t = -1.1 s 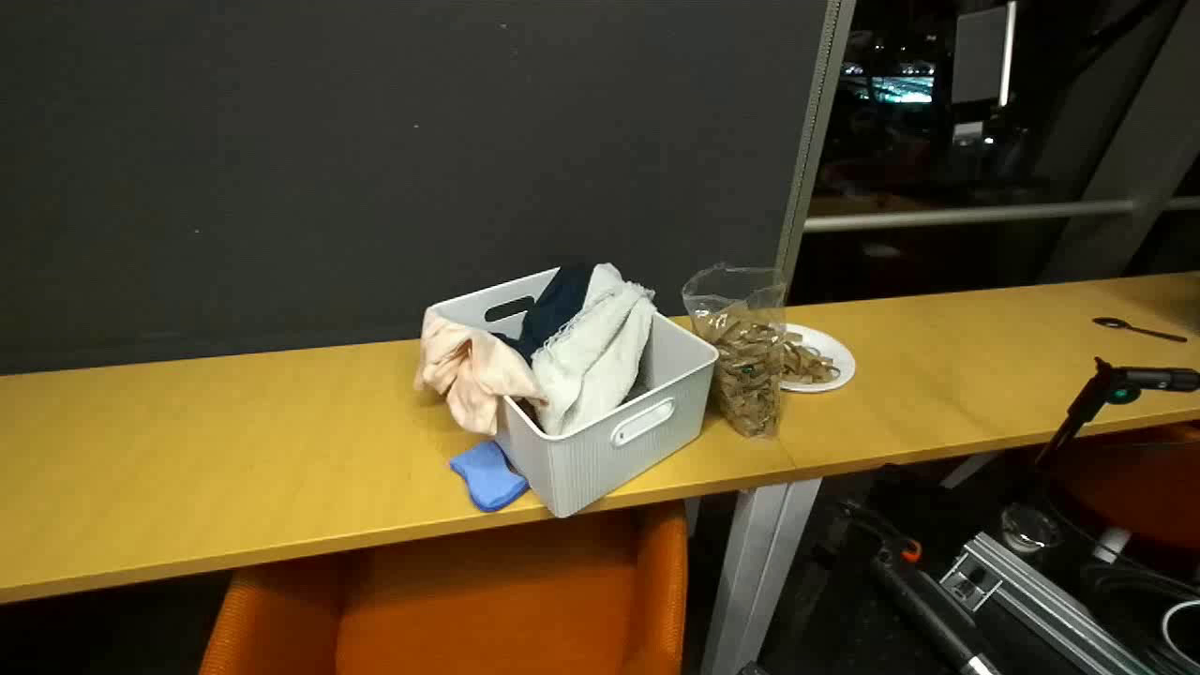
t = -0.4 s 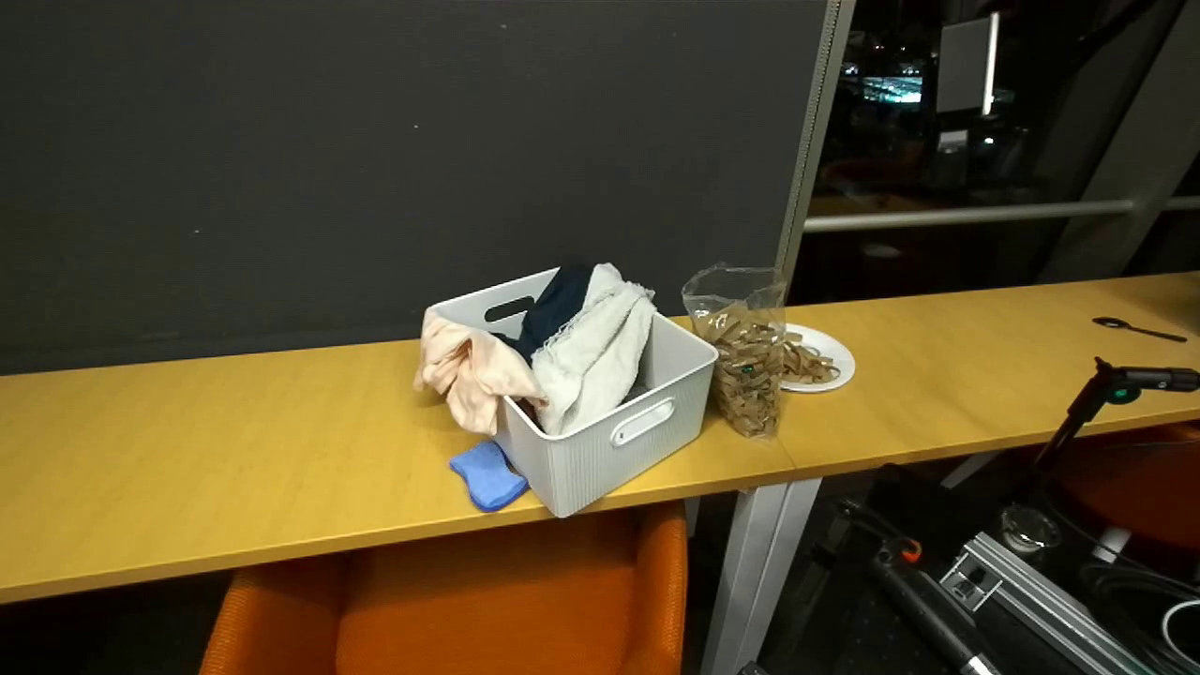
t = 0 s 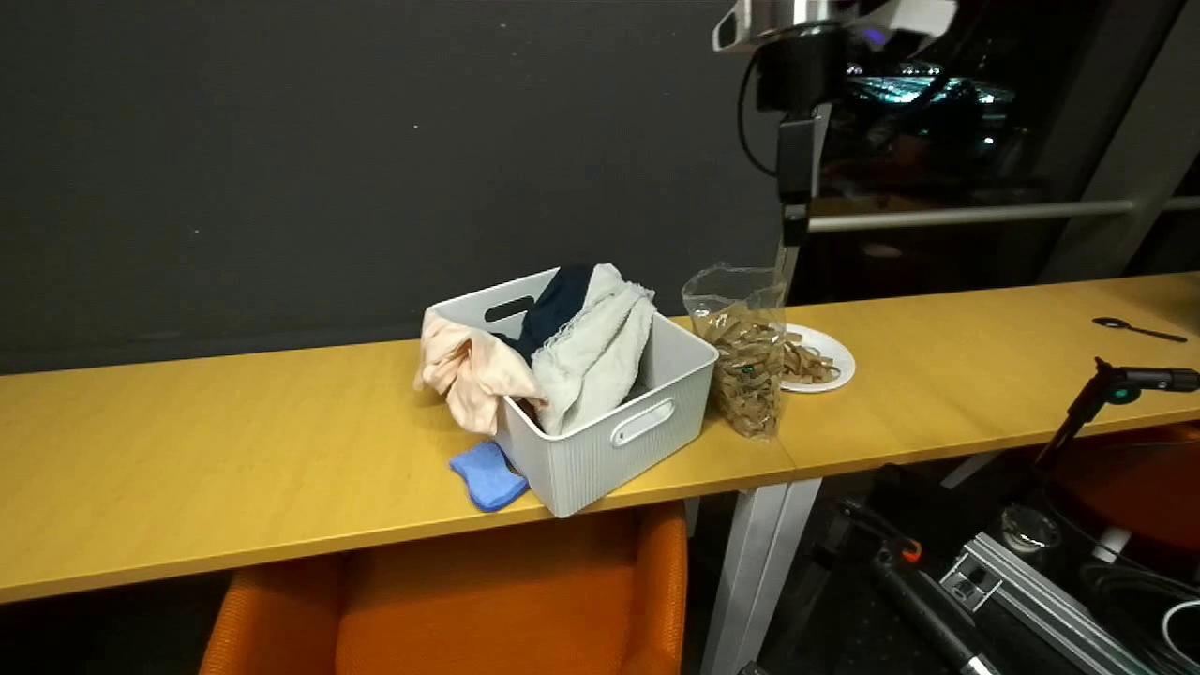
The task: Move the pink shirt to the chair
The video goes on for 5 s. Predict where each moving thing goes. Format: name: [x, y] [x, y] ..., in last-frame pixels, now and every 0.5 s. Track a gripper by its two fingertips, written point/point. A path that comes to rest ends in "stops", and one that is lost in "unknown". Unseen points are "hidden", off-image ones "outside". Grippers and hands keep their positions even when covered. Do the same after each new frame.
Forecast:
pink shirt: [474, 369] [474, 369] [474, 369] [474, 369] [474, 369] [474, 369] [471, 367] [472, 364] [480, 364] [499, 383] [518, 403]
gripper: [801, 224]/[798, 244] [648, 236]/[632, 268] [592, 272]/[578, 307] [554, 315]/[545, 352] [525, 332]/[522, 372] [500, 335]/[501, 376] [490, 346]/[492, 372] [490, 354]/[490, 357] [495, 333]/[495, 335] [553, 277]/[553, 279] [570, 304]/[570, 306]

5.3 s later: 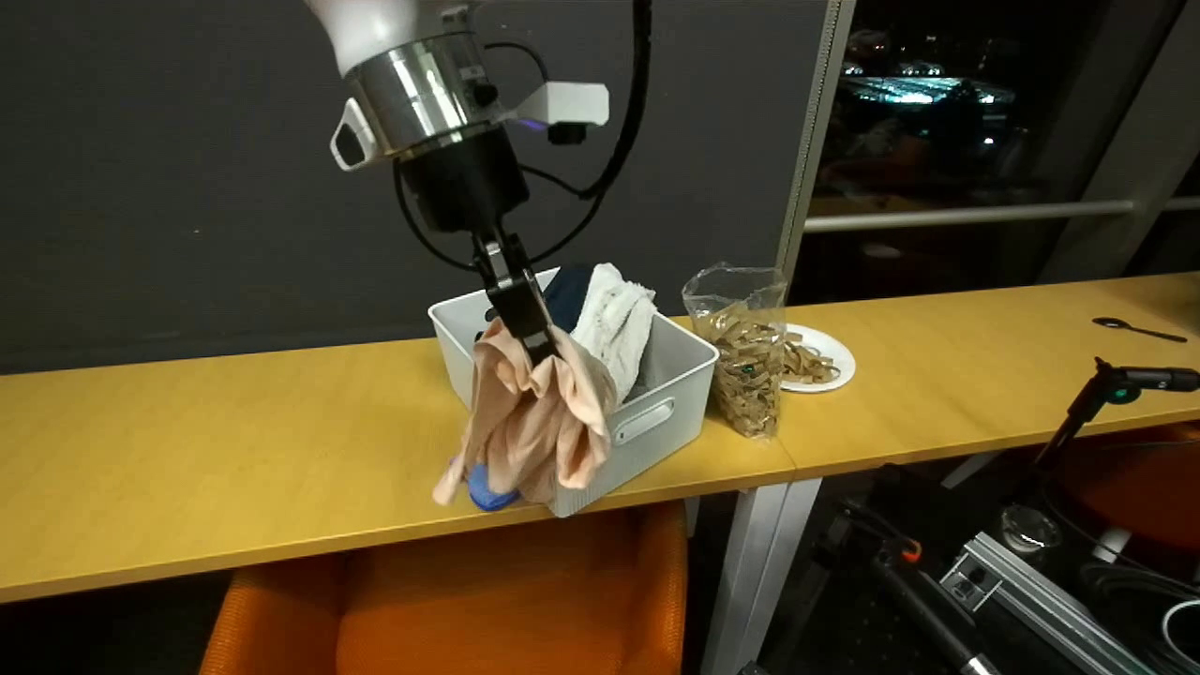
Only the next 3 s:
pink shirt: [531, 416] [533, 445] [535, 474] [543, 529] [598, 651] [674, 660] [679, 669]
gripper: [550, 362]/[550, 364] [552, 385]/[554, 387] [536, 448]/[538, 451] [494, 551]/[497, 554] [581, 640]/[586, 642] [696, 662]/[717, 662] [672, 644]/[767, 633]

